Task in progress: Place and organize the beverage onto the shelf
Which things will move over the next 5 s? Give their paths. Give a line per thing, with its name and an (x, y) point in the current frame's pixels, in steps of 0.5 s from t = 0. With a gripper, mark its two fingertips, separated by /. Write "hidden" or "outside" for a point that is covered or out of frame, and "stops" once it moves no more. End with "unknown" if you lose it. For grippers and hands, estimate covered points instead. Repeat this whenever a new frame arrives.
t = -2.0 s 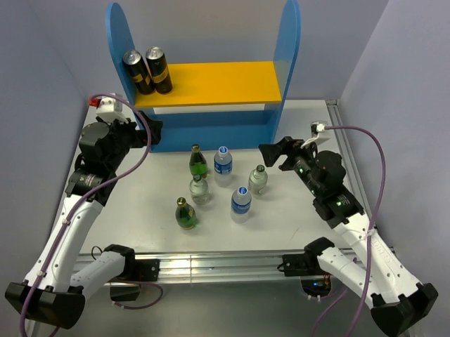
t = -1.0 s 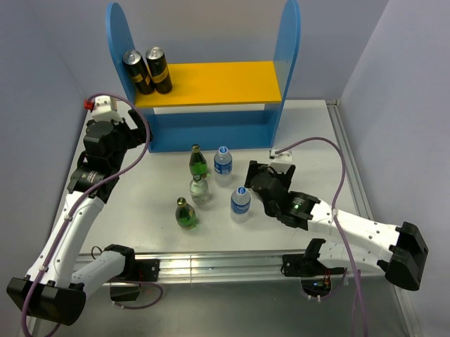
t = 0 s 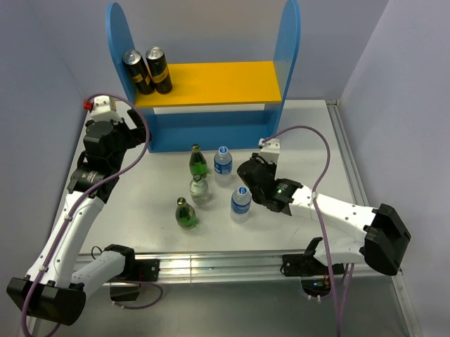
clear glass bottle: hidden (255, 124) (258, 90) hidden hidden hidden (262, 69) stops
robot's left gripper: (120, 129)/(146, 122) (120, 129)/(146, 123) (119, 129)/(146, 123) (116, 129)/(143, 122) (116, 130)/(142, 122) (119, 129)/(145, 123) (165, 148)/(189, 151) (186, 175)/(209, 178) (186, 175)/(208, 175) (191, 176)/(202, 176) (193, 174)/(201, 174)
robot's right gripper: (258, 164)/(266, 165) (262, 104)/(272, 105) (262, 49)/(272, 51) (258, 51)/(267, 52) (252, 50)/(276, 55) (253, 58)/(283, 64) (277, 114)/(306, 123) (282, 142)/(309, 150) (282, 149)/(309, 156) stops

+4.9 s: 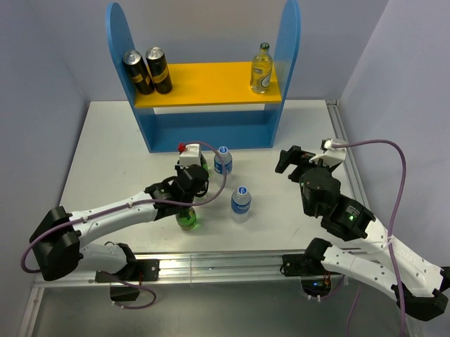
clear glass bottle: (199, 190) (198, 176) (211, 117) (220, 93) (229, 91) (230, 75) (236, 74) stops
robot's left gripper: (193, 174)/(201, 174) (192, 158)/(200, 159) (205, 85)/(214, 85) (217, 67)/(225, 68) (225, 59)/(234, 60) (223, 43)/(232, 43) (233, 46)/(242, 46) (229, 43)/(257, 46) (221, 51)/(250, 56) (175, 100)/(206, 104) (175, 154)/(200, 156)

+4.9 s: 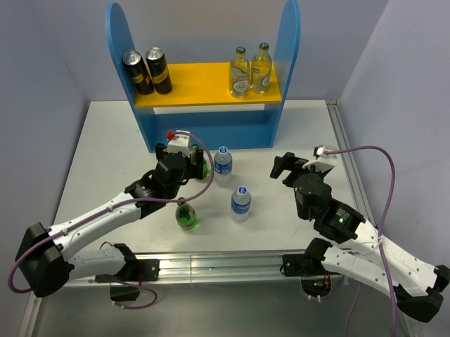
green glass bottle: (198, 164) (198, 164) (196, 162) (186, 157) (173, 144) (167, 137) hidden hidden (167, 128) stops
robot's left gripper: (175, 155)/(200, 159) (179, 152)/(202, 153) (191, 149)/(201, 150) (176, 146)/(185, 146) (159, 129)/(168, 128) (159, 124)/(167, 122) (160, 116)/(168, 115) (151, 118)/(174, 115) (150, 118)/(175, 113) (165, 175)/(191, 173) (172, 209)/(197, 207)
robot's right gripper: (277, 157)/(303, 163) (277, 157)/(302, 163) (277, 158)/(302, 164) (276, 158)/(301, 164) (274, 158)/(300, 164) (273, 159)/(298, 165) (271, 159)/(296, 164) (270, 159)/(295, 164) (269, 161)/(294, 166) (267, 161)/(293, 167) (265, 162)/(290, 167)

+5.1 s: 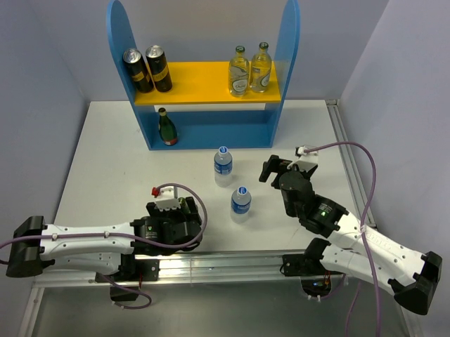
green glass bottle: (186, 214) (187, 213) (189, 205) (192, 188) (183, 160) (185, 139) (186, 134) (186, 129) hidden (186, 127) (186, 127)
robot's left gripper: (170, 209)/(195, 206) (178, 201)/(186, 199) (179, 199)/(188, 197) (181, 172)/(190, 171) (172, 139)/(180, 138) (179, 124)/(186, 123) (178, 118)/(185, 117) (177, 114)/(185, 112) (172, 112)/(194, 108) (172, 120)/(197, 118) (189, 173)/(210, 179)

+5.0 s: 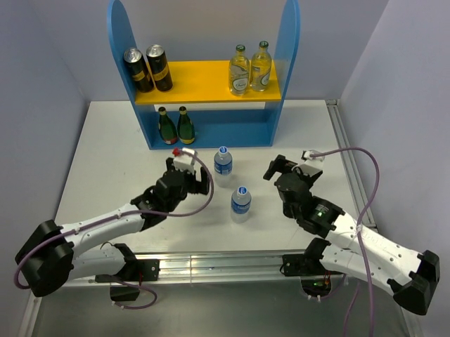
plastic bottle with blue label: (223, 166) (223, 166) (223, 164) (226, 155) (227, 136) (222, 129) (221, 124) stops
robot's left gripper: (189, 169)/(210, 175) (202, 174)/(221, 181) (218, 163)/(231, 167) (222, 154)/(232, 156) (221, 133)/(232, 134) (218, 125)/(229, 126) (213, 120)/(234, 120) (210, 119)/(233, 119) (188, 150)/(212, 153) (203, 205)/(221, 217) (228, 203)/(243, 214)

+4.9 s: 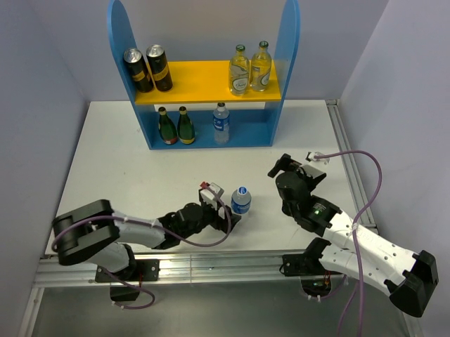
plastic bottle with blue label: (240, 204) (255, 187) (264, 187) (265, 182) (262, 175) (241, 132) (244, 125) stops
robot's left gripper: (224, 204)/(241, 216) (251, 196)/(255, 199) (249, 187)/(267, 200) (259, 181)/(275, 191) (259, 172)/(270, 177) (236, 133)/(248, 135) (240, 124)/(251, 125) (236, 119)/(258, 121) (231, 137)/(253, 140) (200, 157)/(227, 158) (138, 152)/(168, 147)
robot's right gripper: (279, 160)/(302, 172) (280, 160)/(303, 171) (280, 160)/(303, 171) (280, 161)/(303, 172) (295, 162)/(315, 177) (292, 164)/(313, 178) (292, 163)/(312, 178) stops

